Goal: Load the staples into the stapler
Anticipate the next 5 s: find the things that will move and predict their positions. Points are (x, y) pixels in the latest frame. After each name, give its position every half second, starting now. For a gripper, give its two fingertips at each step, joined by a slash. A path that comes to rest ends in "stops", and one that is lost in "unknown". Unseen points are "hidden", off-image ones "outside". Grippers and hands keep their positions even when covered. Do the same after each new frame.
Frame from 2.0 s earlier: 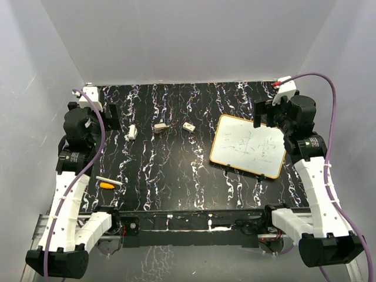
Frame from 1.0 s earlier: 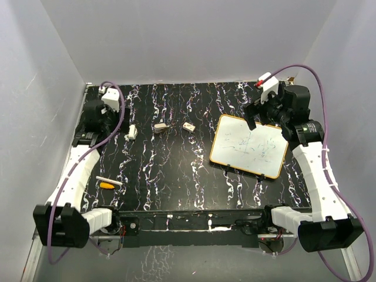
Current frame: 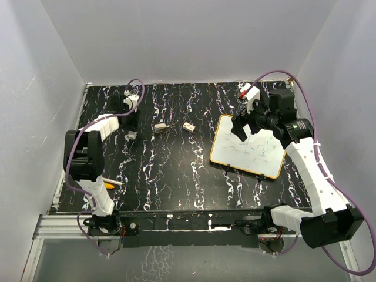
white stapler: (132, 133) (132, 134) (137, 138) (157, 144) (163, 152) (165, 152) (168, 154) (168, 158) (167, 161) (152, 159) (148, 157)
robot's left gripper: (130, 127)/(137, 128) (131, 127)/(135, 128) (139, 131)/(141, 134) (161, 139)/(162, 144) (168, 147)/(169, 151) (169, 148)/(169, 152) (162, 151)/(162, 155) (158, 154)/(160, 165) (143, 140)/(151, 158) (118, 118)/(134, 131) (124, 122)/(138, 131)
robot's right gripper: (231, 130)/(247, 115) (230, 132)/(245, 116) (200, 143)/(207, 125) (170, 157)/(172, 141) (167, 155)/(167, 145) (169, 156)/(169, 152) (179, 158)/(179, 153) (177, 159)/(178, 154) (176, 165)/(178, 161) (156, 162)/(157, 158) (158, 169)/(161, 155)

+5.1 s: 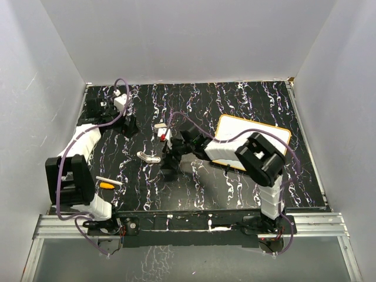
beige stapler: (161, 127) (161, 127) (161, 127) (163, 129) (166, 141) (172, 153) (173, 154) (173, 155) (179, 155) stops
robot's left gripper: (127, 121)/(140, 130) (148, 126)/(154, 135) (158, 130)/(161, 136) (159, 131)/(161, 134) (162, 142)/(163, 145) (167, 151)/(167, 155) (168, 154)/(168, 157) (168, 154)/(168, 158) (167, 154)/(167, 154) (175, 144)/(176, 154) (178, 147)/(178, 155)
robot's right gripper: (160, 167)/(163, 152) (184, 151)/(186, 133) (196, 157)/(199, 140) (196, 156)/(199, 140) (186, 155)/(188, 140) (176, 157)/(179, 144) (169, 156)/(171, 144) (169, 152)/(170, 149) (179, 153)/(180, 149) stops

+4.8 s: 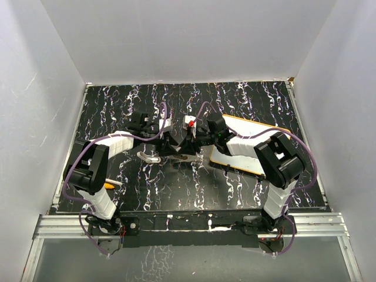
beige stapler: (183, 155) (181, 154) (181, 153) (184, 157) (184, 158) (184, 159) (183, 158) (183, 154) (191, 148) stops
robot's left gripper: (178, 145)/(179, 153) (178, 151)/(178, 155) (178, 152)/(178, 154) (176, 155)/(176, 156) (175, 156)/(175, 158) (175, 156)/(175, 158) (174, 157)/(174, 159) (176, 153)/(177, 155) (186, 151)/(188, 153) (181, 148)/(188, 158) (151, 124)/(161, 130)
robot's right gripper: (178, 152)/(178, 148) (177, 151)/(178, 147) (181, 149)/(182, 145) (189, 155)/(190, 151) (192, 158)/(193, 154) (192, 164)/(194, 159) (189, 163)/(192, 152) (191, 150)/(195, 136) (207, 136)/(216, 123) (207, 135)/(217, 122) (189, 125)/(198, 112)

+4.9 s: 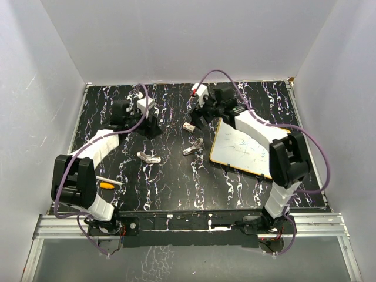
small white staple box: (189, 127) (189, 127) (189, 127) (182, 133) (184, 147) (197, 170) (195, 173) (194, 175) stops
robot's left gripper: (153, 125)/(163, 132) (147, 120)/(157, 126) (147, 122)/(158, 129) (145, 126)/(157, 134) (152, 134)/(159, 143) (176, 161)/(181, 165) (180, 171)/(184, 171) (180, 169)/(186, 169) (185, 173)/(190, 172) stops
robot's right gripper: (191, 123)/(200, 110) (187, 135)/(195, 122) (188, 136)/(194, 126) (187, 134)/(189, 130) (184, 150)/(184, 145) (202, 178)/(202, 173) (198, 181)/(198, 173) (198, 180)/(199, 168) (200, 183)/(200, 170) (197, 181)/(197, 171) (194, 178)/(195, 171)

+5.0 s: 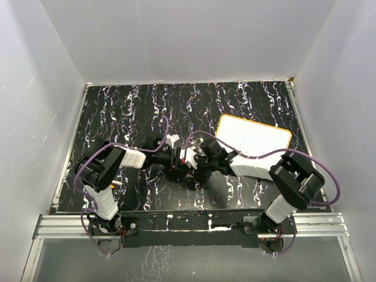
robot's left gripper: (187, 174)/(192, 172) (189, 174)/(193, 172) (189, 174)/(193, 172) (185, 173)/(193, 171) (185, 172)/(192, 171) (184, 172)/(192, 170) (181, 170)/(190, 169) stops
robot's right gripper: (194, 178)/(195, 171) (193, 177)/(194, 170) (192, 177)/(194, 168) (196, 179)/(198, 165) (196, 180)/(197, 169) (196, 175)/(197, 170) (199, 174)/(199, 170) (198, 175)/(199, 168) (192, 178)/(194, 164) (188, 175)/(190, 165) (188, 171)/(189, 166)

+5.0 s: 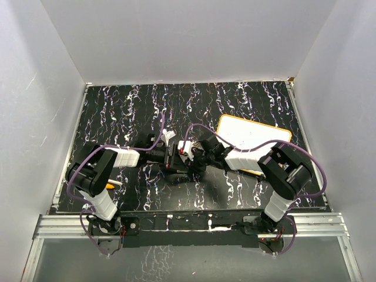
robot's left gripper: (180, 171)/(188, 170) (178, 170)/(186, 169) (174, 169)/(182, 169) (171, 153)/(178, 159) (163, 143)/(172, 155) (175, 159)/(176, 174) (183, 162)/(182, 178) (184, 170)/(185, 179) (184, 169)/(186, 174) stops
robot's right gripper: (188, 171)/(189, 166) (188, 171)/(189, 166) (190, 173)/(191, 167) (189, 176)/(191, 164) (197, 165)/(200, 152) (201, 172)/(203, 164) (203, 169)/(206, 163) (204, 175)/(206, 170) (199, 169)/(201, 165) (198, 165)/(200, 162) (197, 165)/(199, 162)

